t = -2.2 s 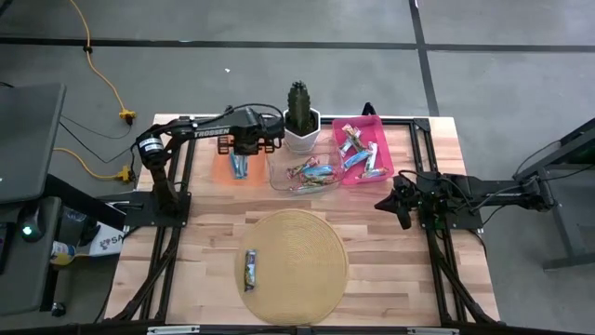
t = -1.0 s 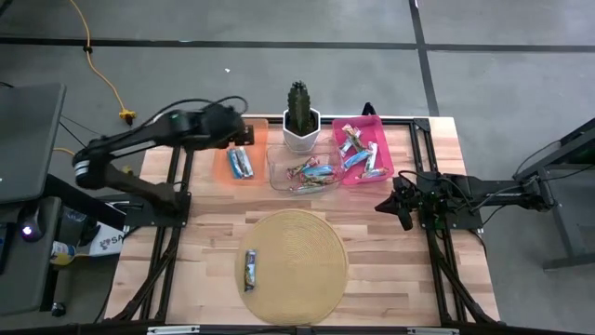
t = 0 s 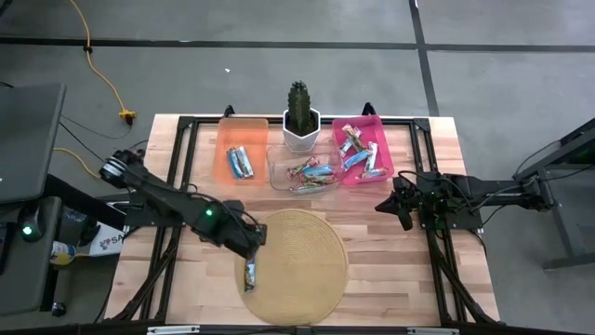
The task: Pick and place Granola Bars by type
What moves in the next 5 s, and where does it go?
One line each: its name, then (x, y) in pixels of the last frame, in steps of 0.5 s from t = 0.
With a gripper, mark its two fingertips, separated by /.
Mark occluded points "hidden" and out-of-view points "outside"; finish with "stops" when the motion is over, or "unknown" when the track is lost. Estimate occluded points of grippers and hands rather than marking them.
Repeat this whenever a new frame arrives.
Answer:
blue and brown granola bar: (250, 270) (250, 270) (250, 270) (250, 270) (250, 270) (250, 270) (249, 270) (251, 270) (253, 270) (260, 264) (272, 229)
robot's left gripper: (238, 234)/(251, 235) (245, 249)/(259, 251) (245, 250)/(259, 252) (245, 251)/(258, 254) (240, 253)/(261, 256) (243, 261)/(263, 263) (243, 264)/(263, 265) (248, 264)/(259, 265) (251, 265)/(258, 265) (260, 258)/(263, 258) (273, 221)/(276, 221)

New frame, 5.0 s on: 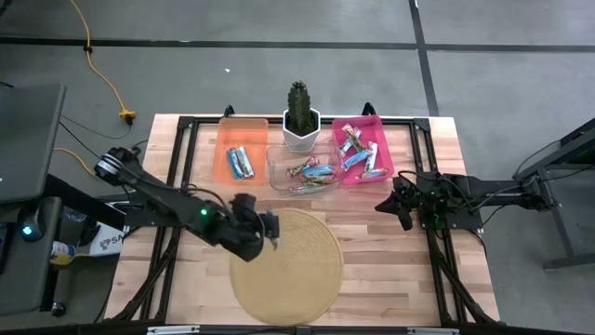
blue and brown granola bar: (272, 229) (260, 180) (246, 137) (242, 135) (241, 143) (246, 148) (253, 150) stops
robot's left gripper: (273, 221)/(276, 221) (260, 171)/(262, 171) (245, 127)/(248, 127) (239, 114)/(242, 114) (236, 140)/(239, 140) (245, 143)/(249, 143) (243, 141)/(255, 142) (252, 133)/(257, 135) (258, 150)/(259, 150) (240, 171)/(240, 171) (223, 176)/(223, 176)
robot's right gripper: (375, 209)/(375, 209) (375, 209)/(375, 209) (375, 209)/(375, 209) (375, 209)/(375, 209) (374, 208)/(374, 208) (374, 204)/(374, 204) (374, 205)/(374, 205) (374, 206)/(374, 206) (374, 202)/(374, 202) (374, 202)/(374, 202) (369, 193)/(369, 193)

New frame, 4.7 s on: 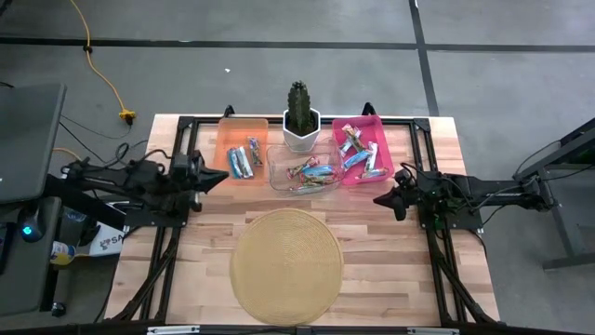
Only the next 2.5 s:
robot's left gripper: (231, 174)/(231, 174) (227, 184)/(227, 184) (235, 197)/(235, 197) stops
robot's right gripper: (373, 202)/(373, 202) (372, 180)/(372, 180) (371, 181)/(371, 181) (370, 188)/(370, 188) (371, 179)/(371, 179) (369, 183)/(369, 183)

